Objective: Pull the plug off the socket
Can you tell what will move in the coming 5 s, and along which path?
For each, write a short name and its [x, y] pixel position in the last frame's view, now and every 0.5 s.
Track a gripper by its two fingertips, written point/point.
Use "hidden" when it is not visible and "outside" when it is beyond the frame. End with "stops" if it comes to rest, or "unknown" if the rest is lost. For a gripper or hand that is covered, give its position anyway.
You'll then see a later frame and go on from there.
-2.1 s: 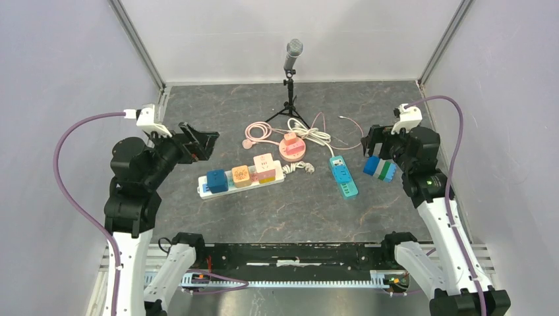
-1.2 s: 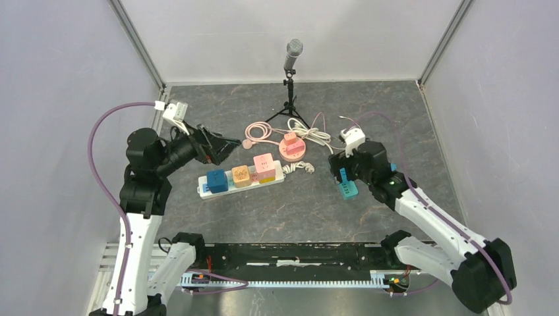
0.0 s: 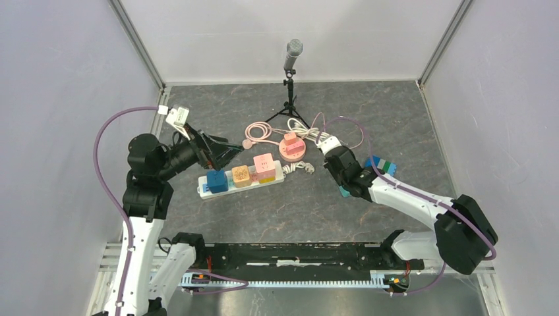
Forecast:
small blue plug: hidden hidden hidden hidden hidden [333, 170] [337, 167] [337, 163] [342, 151] [349, 137] [344, 133]
robot's left gripper: [228, 139]/[242, 146] [255, 152]/[265, 156] [285, 169]/[295, 168] [306, 189]/[315, 187] [321, 181]/[331, 179] [325, 183]/[330, 182] [322, 185]/[328, 183] [326, 183]/[332, 181] [333, 181]/[339, 179] [327, 163]/[345, 161] [289, 153]/[311, 155]
robot's right gripper: [339, 172]/[343, 170] [335, 172]/[339, 170] [331, 177]/[340, 172] [332, 175]/[337, 172] [332, 175]/[336, 172] [333, 174]/[337, 173] [330, 176]/[343, 172] [337, 172]/[338, 171] [347, 153]/[350, 153] [359, 144]/[361, 144] [343, 135]/[345, 135]

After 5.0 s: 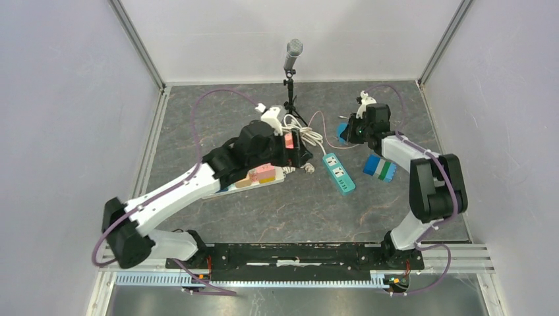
white power strip: [241, 181] [241, 181] [241, 181] [241, 181] [241, 181] [241, 181] [241, 181] [246, 185] [251, 190] stops
pink cube plug: [264, 165] [264, 165] [264, 165] [264, 165] [264, 165] hidden hidden hidden [275, 165] stops
yellow cube plug: [266, 175] [266, 175] [266, 175] [266, 175] [266, 175] hidden hidden hidden [276, 175] stops
orange cube plug: [241, 175] [241, 175] [241, 175] [241, 175] [241, 175] [241, 175] [241, 175] [248, 179] [256, 184] stops
dark blue cube plug: [217, 181] [217, 181] [217, 181] [217, 181] [217, 181] [217, 181] [217, 181] [224, 188] [233, 196] stops
robot's left gripper: [289, 152]/[311, 155] [255, 158]/[279, 162] [241, 158]/[265, 158] [226, 161]/[250, 155] [224, 167]/[246, 159] [219, 168]/[241, 159] [208, 172]/[231, 162] [214, 171]/[237, 163] [244, 168]/[261, 163] [258, 164]/[267, 160] [266, 166]/[270, 164]
robot's right gripper: [343, 135]/[345, 135] [345, 139]/[363, 142] [326, 148]/[341, 145] [313, 180]/[327, 175] [320, 180]/[335, 176] [269, 173]/[291, 159] [254, 171]/[273, 159] [260, 168]/[274, 157] [276, 173]/[287, 158] stops

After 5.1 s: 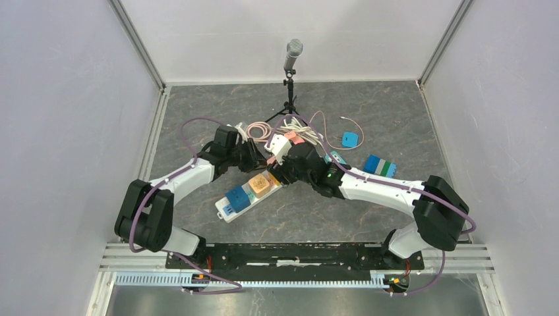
dark blue cube plug: [238, 198] [239, 199] [240, 201] [243, 203] stops

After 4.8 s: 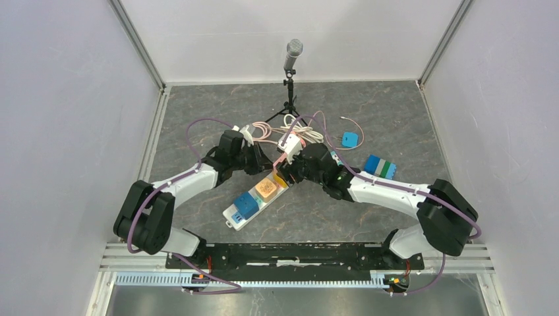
pink cube plug: [283, 164] [285, 166] [284, 163] [283, 153] [297, 145] [315, 170] [324, 201] [331, 196] [331, 196] hidden [331, 196]
robot's left gripper: [273, 169]/[275, 168] [274, 170]/[277, 169] [275, 170]/[277, 169] [276, 171]/[278, 171] [274, 171]/[278, 170] [270, 163]/[284, 158] [243, 165]/[265, 161] [230, 173]/[252, 169] [243, 189]/[263, 186] [246, 191]/[265, 187] [248, 191]/[266, 187]
robot's right gripper: [277, 172]/[287, 159] [277, 173]/[288, 160] [279, 172]/[290, 160] [280, 170]/[291, 158] [284, 145]/[299, 135] [314, 170]/[330, 163] [316, 200]/[330, 194] [322, 193]/[345, 186] [290, 194]/[308, 179] [279, 173]/[299, 156] [282, 179]/[298, 163]

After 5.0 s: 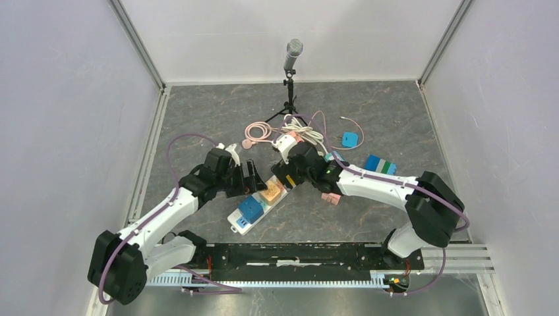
white power strip: [266, 199] [263, 200] [255, 200] [254, 203] [255, 203] [259, 202] [262, 202] stops
yellow cube plug: [287, 175] [284, 177] hidden [274, 182] [276, 181] [278, 180] [279, 177] [278, 168] [289, 158] [300, 185] [306, 201]
orange cube plug: [270, 193] [268, 193] [259, 195] [259, 198] [261, 197] [264, 196] stops
dark blue cube plug: [251, 210] [248, 210] [239, 210] [239, 215] [242, 215] [245, 214] [248, 213] stops
robot's left gripper: [248, 191]/[266, 187] [252, 186]/[268, 182] [254, 185]/[263, 183] [253, 188]/[264, 186] [251, 194]/[264, 192] [254, 195]/[261, 193] [257, 193]/[264, 192] [257, 193]/[265, 192] [255, 192]/[268, 190] [255, 166]/[275, 163] [238, 163]/[260, 159]
robot's right gripper: [282, 178]/[298, 163] [278, 181]/[289, 170] [271, 181]/[283, 171] [270, 183]/[280, 172] [271, 184]/[282, 173] [274, 180]/[285, 170] [275, 181]/[284, 169] [267, 174]/[277, 161] [287, 153]/[301, 144] [304, 190]/[316, 181] [300, 201]/[311, 193]

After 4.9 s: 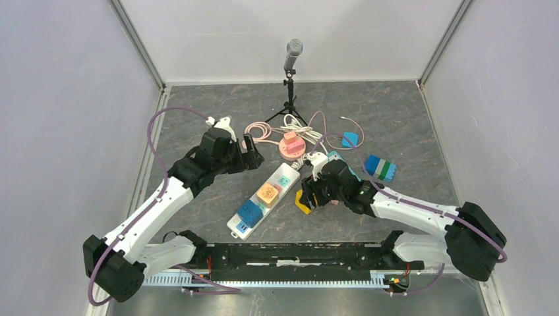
dark blue cube plug: [250, 213] [250, 213] [250, 213] [250, 213] [250, 213] [249, 206] [250, 202] stops
robot's left gripper: [240, 163]/[262, 158] [235, 165]/[258, 161] [233, 171]/[256, 166] [234, 198]/[254, 192] [230, 199]/[247, 192] [231, 209]/[251, 202] [235, 207]/[248, 201] [239, 205]/[249, 200] stops
robot's right gripper: [301, 200]/[312, 192] [299, 202]/[317, 191] [288, 190]/[304, 175] [259, 198]/[275, 180] [263, 202]/[275, 186] [263, 193]/[275, 182] stops

